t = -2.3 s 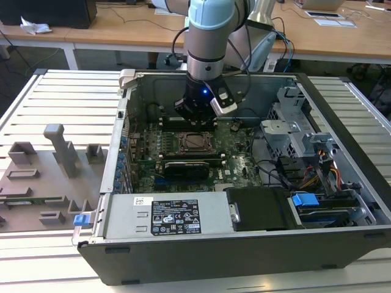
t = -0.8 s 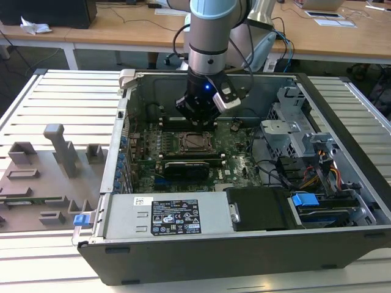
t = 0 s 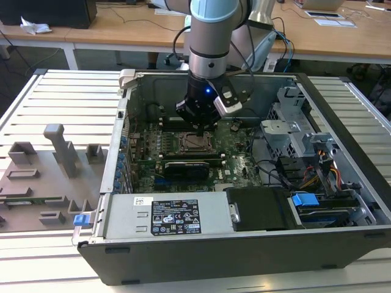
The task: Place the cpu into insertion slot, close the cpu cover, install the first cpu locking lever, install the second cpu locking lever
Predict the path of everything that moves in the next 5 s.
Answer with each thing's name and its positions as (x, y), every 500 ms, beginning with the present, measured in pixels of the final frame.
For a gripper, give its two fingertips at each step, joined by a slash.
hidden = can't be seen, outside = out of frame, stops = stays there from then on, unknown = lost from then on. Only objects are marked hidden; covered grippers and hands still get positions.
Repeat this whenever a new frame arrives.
gripper: (200, 135)/(200, 135) (201, 139)/(200, 139) (201, 140)/(200, 140) (201, 137)/(201, 137) (202, 134)/(201, 134) (202, 130)/(202, 131) (203, 126)/(202, 126) stops

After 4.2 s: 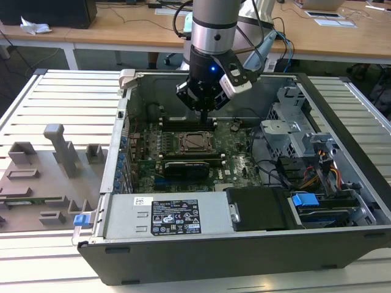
gripper: (203, 123)/(203, 123) (203, 123)/(203, 123) (203, 123)/(203, 123) (203, 125)/(203, 125) (205, 134)/(204, 134) (206, 140)/(205, 140) (206, 143)/(206, 143) (207, 149)/(207, 149) (208, 153)/(207, 153) (207, 143)/(206, 143) (206, 143)/(206, 143)

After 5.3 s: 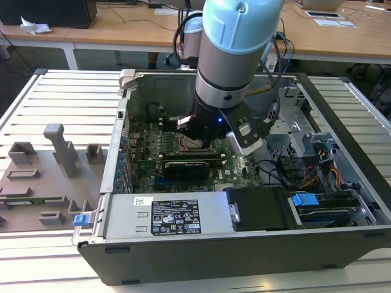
gripper: (206, 145)/(205, 145) (205, 144)/(204, 144) (204, 143)/(203, 143) (203, 143)/(203, 143) (201, 145)/(201, 145) (196, 148)/(196, 148) (188, 150)/(188, 150) (183, 151)/(182, 151) (178, 152)/(177, 152) stops

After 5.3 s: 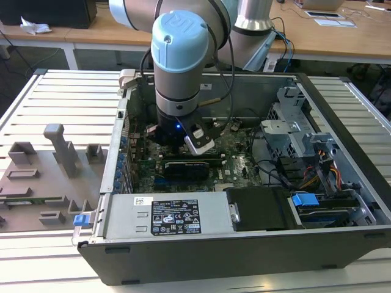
gripper: (176, 151)/(176, 151) (176, 152)/(176, 152) (177, 148)/(176, 148) (178, 147)/(178, 147) (183, 147)/(183, 147) (188, 147)/(188, 147) (191, 148)/(190, 148) (191, 148)/(191, 148) (192, 142)/(191, 142) (192, 136)/(192, 136) (193, 130)/(193, 130)

